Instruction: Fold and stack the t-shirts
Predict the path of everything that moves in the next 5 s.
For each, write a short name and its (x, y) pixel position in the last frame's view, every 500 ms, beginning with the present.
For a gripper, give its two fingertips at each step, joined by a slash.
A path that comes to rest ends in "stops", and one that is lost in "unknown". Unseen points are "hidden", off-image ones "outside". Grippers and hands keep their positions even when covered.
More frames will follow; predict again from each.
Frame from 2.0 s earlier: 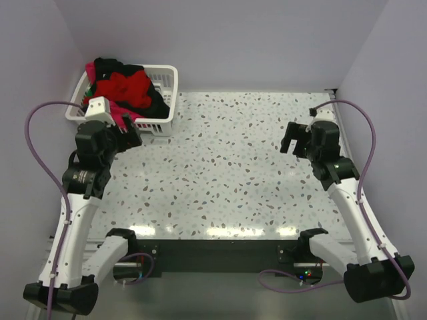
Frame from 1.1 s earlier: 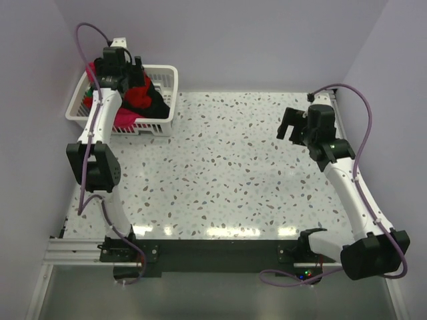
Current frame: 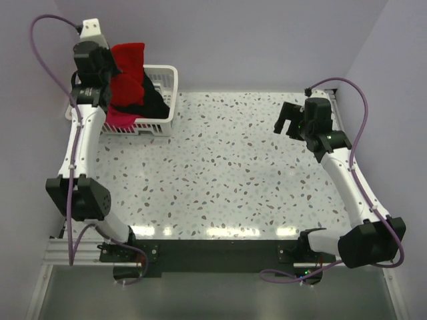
red t-shirt: (124, 79) (104, 90) (117, 144) (201, 159) (204, 158) (204, 158) (204, 158) (204, 158) (204, 158) (208, 156) (217, 153)
robot's left gripper: (110, 59)/(111, 58) (65, 43)/(65, 43) (111, 69)/(111, 69) (220, 135)/(236, 142) (165, 159)/(183, 158) (140, 196)/(153, 188) (137, 199)/(145, 193) (143, 195)/(148, 191) (147, 192)/(148, 191) (153, 189)/(153, 189) (111, 135)/(111, 135)
robot's right gripper: (276, 125)/(299, 130) (273, 125)/(296, 130) (274, 126)/(297, 131) (276, 144)/(298, 148) (269, 156)/(290, 159) (266, 158)/(287, 162) (266, 160)/(286, 163) (266, 160)/(286, 163) (262, 163)/(282, 166) (263, 164)/(264, 164) (287, 100)/(287, 100)

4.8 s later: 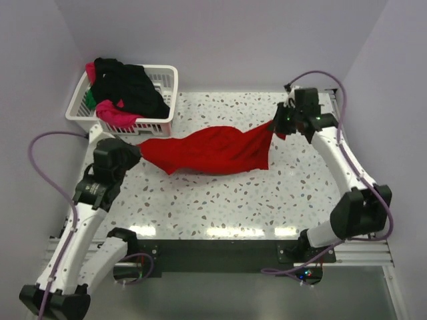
red t-shirt: (215, 151) (221, 157) (222, 159) (220, 159) (220, 159) (220, 159) (220, 159) (211, 153) (206, 143) (222, 138) (228, 131)
robot's left gripper: (138, 148)/(138, 148) (117, 143)/(117, 143) (137, 169)/(137, 169) (140, 176)/(140, 176) (141, 177)/(141, 177) (141, 177)/(141, 177) (141, 177)/(141, 177) (132, 147)/(132, 147) (88, 115)/(88, 115) (59, 73)/(59, 73) (147, 62)/(147, 62)
robot's right gripper: (270, 129)/(270, 129) (282, 79)/(287, 80) (264, 157)/(281, 160) (264, 172)/(273, 174) (261, 172)/(268, 174) (260, 172)/(265, 174) (261, 170)/(261, 170) (267, 140)/(267, 140) (315, 87)/(315, 87) (362, 62)/(362, 62) (320, 74)/(320, 74)

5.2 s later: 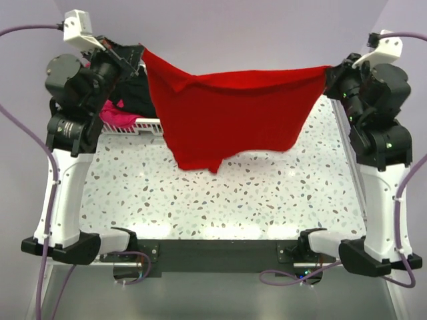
red t-shirt: (227, 111) (230, 99) (235, 103) (240, 108) (245, 113) (227, 151) (236, 166) (236, 167) (236, 167) (236, 167) (238, 162)
robot's left gripper: (141, 45)/(141, 45) (100, 35)/(100, 35) (147, 29)/(147, 29) (151, 44)/(151, 44) (114, 25)/(114, 25) (185, 35)/(185, 35) (214, 89)/(228, 86) (206, 118)/(222, 117) (185, 152)/(202, 151) (186, 160)/(201, 159) (191, 147)/(206, 148)
robot's right gripper: (330, 68)/(330, 68) (389, 72)/(389, 72) (350, 80)/(350, 80) (365, 89)/(365, 89) (408, 80)/(408, 80) (332, 87)/(332, 87) (304, 109)/(325, 115) (288, 129)/(307, 136) (276, 158)/(294, 166) (278, 158)/(297, 166) (280, 156)/(300, 163)

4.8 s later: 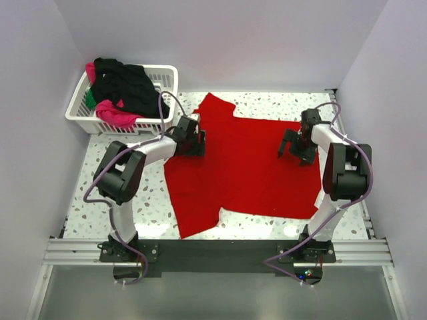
red t-shirt: (237, 166) (240, 154) (242, 147) stops
robot's left gripper: (189, 152)/(204, 152) (194, 137)/(209, 138) (195, 131)/(210, 133) (178, 150)/(195, 152) (169, 201)/(182, 201) (174, 205)/(183, 205) (184, 204)/(184, 204) (184, 204)/(184, 204) (182, 206)/(182, 206) stops
robot's right gripper: (280, 157)/(299, 165) (283, 152)/(303, 159) (281, 140)/(300, 147) (268, 133)/(287, 140) (254, 140)/(274, 146) (256, 145)/(276, 151) (257, 148)/(277, 154) (289, 176)/(306, 185) (301, 195)/(311, 202) (306, 197)/(314, 203) (314, 199)/(318, 203)

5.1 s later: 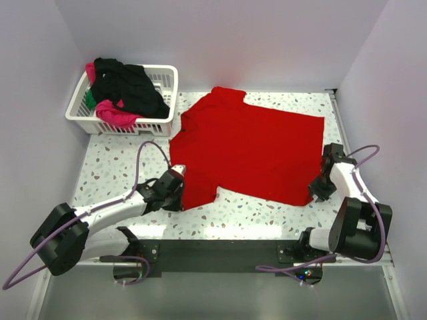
red t-shirt: (242, 147) (242, 147) (242, 147) (242, 147) (243, 149) (245, 151) (247, 150) (248, 146) (249, 142) stops
robot's left gripper: (182, 206)/(182, 206) (182, 206)/(182, 206) (183, 206)/(183, 206) (183, 205)/(183, 205) (180, 205)/(180, 205) (180, 198)/(180, 198) (187, 169)/(187, 169) (205, 141)/(205, 141) (207, 117)/(207, 117) (205, 113)/(205, 113) (201, 106)/(201, 106)
robot's right gripper: (312, 197)/(316, 201) (309, 198)/(313, 201) (309, 199)/(312, 202) (312, 200)/(312, 200) (314, 205)/(314, 205) (313, 209)/(313, 209) (310, 199)/(310, 199) (311, 182)/(311, 182) (312, 171)/(312, 171) (317, 163)/(317, 163) (318, 165)/(318, 165)

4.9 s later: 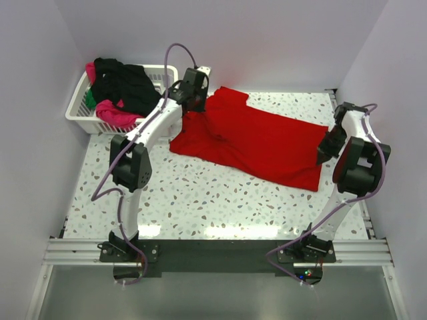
red t-shirt: (250, 140) (251, 139) (251, 138) (251, 138) (252, 138) (252, 138) (257, 140) (261, 142) (264, 143) (264, 143) (259, 146)
robot's left gripper: (201, 107)/(201, 107) (200, 104)/(200, 104) (199, 104)/(199, 104) (196, 95)/(212, 97) (184, 129)/(200, 130) (178, 145)/(194, 145) (174, 152)/(190, 151) (173, 161)/(188, 160) (180, 155)/(191, 154) (184, 154)/(188, 153) (181, 157)/(181, 157)
robot's right gripper: (318, 165)/(318, 165) (320, 164)/(320, 164) (320, 163)/(320, 163) (312, 152)/(326, 161) (309, 178)/(320, 185) (312, 182)/(320, 186) (315, 187)/(315, 187) (328, 192)/(328, 192) stops

